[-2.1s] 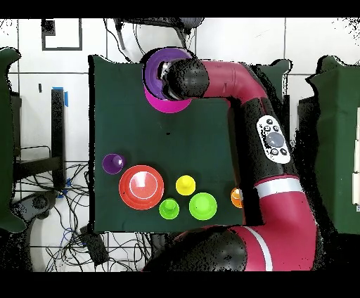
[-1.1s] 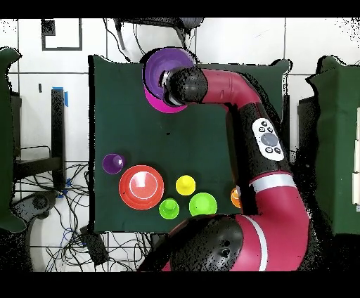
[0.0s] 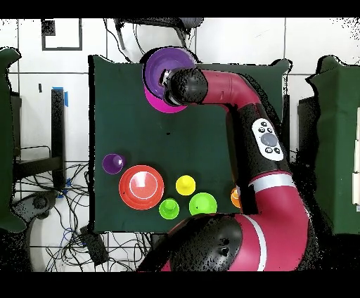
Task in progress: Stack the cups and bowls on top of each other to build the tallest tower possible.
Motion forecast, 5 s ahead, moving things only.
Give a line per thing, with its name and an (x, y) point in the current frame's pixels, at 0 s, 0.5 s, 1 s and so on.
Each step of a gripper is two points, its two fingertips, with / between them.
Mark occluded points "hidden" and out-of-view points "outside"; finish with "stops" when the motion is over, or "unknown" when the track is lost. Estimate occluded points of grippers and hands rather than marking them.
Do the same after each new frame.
gripper: (167, 78)/(178, 82) (167, 78)/(178, 82) (168, 74)/(179, 78) (171, 70)/(182, 74) (173, 68)/(184, 72) (176, 71)/(188, 75) (185, 73)/(196, 77) (204, 80)/(214, 85) (213, 95)/(223, 101) (214, 102)/(225, 107) (222, 108)/(232, 113)

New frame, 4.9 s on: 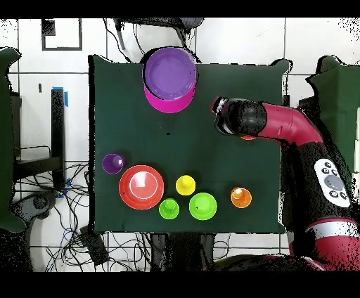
gripper: (219, 105)/(229, 110) (226, 105)/(236, 110) (227, 106)/(236, 112) (220, 113)/(229, 118) (217, 119)/(226, 123) (220, 117)/(228, 121) (227, 110)/(236, 115) (230, 107)/(239, 112) (229, 109)/(238, 114) (228, 118)/(237, 123) (228, 120)/(236, 125)

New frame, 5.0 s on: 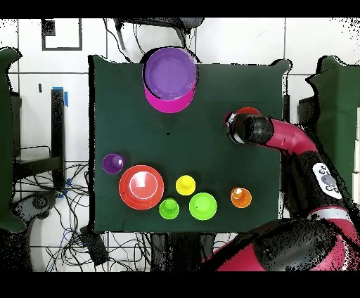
small red bowl: (248, 121) (253, 122) (250, 120) hidden hidden (207, 97) (191, 80) (176, 66) (169, 60) (170, 61) (172, 66)
gripper: (228, 120)/(236, 125) (238, 117)/(238, 117) (234, 114)/(234, 114) (225, 109)/(225, 109) (210, 101)/(210, 101) (190, 89)/(190, 89) (173, 70)/(173, 70) (154, 54)/(154, 54) (151, 49)/(151, 49) (163, 57)/(163, 57) (169, 66)/(169, 66)

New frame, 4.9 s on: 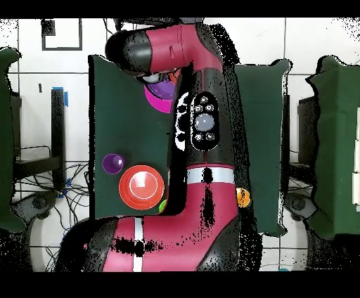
small red bowl: (173, 65) (169, 67) (165, 68) hidden hidden hidden hidden hidden hidden hidden hidden
gripper: (169, 64)/(169, 64) (166, 69)/(166, 69) (162, 70)/(162, 70) (162, 68)/(162, 68) (161, 63)/(161, 63) (156, 64)/(156, 64) (151, 65)/(151, 65) (151, 66)/(151, 66) (155, 66)/(155, 66) (156, 66)/(156, 66) (153, 69)/(156, 70)

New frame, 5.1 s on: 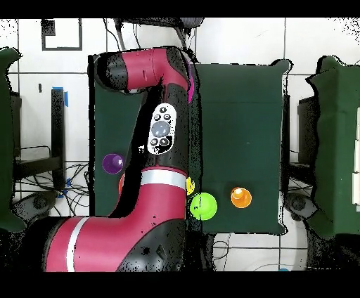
gripper: (151, 69)/(157, 70) (148, 69)/(159, 73) (149, 71)/(160, 74) (148, 69)/(159, 73) (145, 63)/(156, 67) (144, 57)/(156, 62) (153, 72)/(165, 77) (167, 93)/(178, 99) (180, 105)/(190, 112) (193, 125)/(202, 132) (201, 142)/(209, 149)

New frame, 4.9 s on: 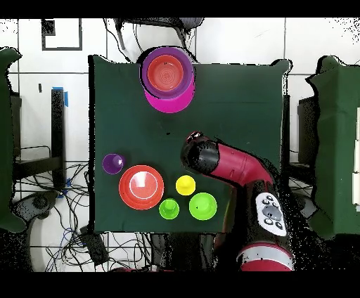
gripper: (199, 138)/(208, 145) (204, 154)/(212, 161) (204, 163)/(213, 169) (207, 161)/(216, 167) (212, 160)/(220, 167) (216, 159)/(225, 166) (219, 159)/(228, 167) (224, 168)/(232, 176) (229, 177)/(238, 184) (227, 184)/(236, 191) (220, 188)/(229, 194)

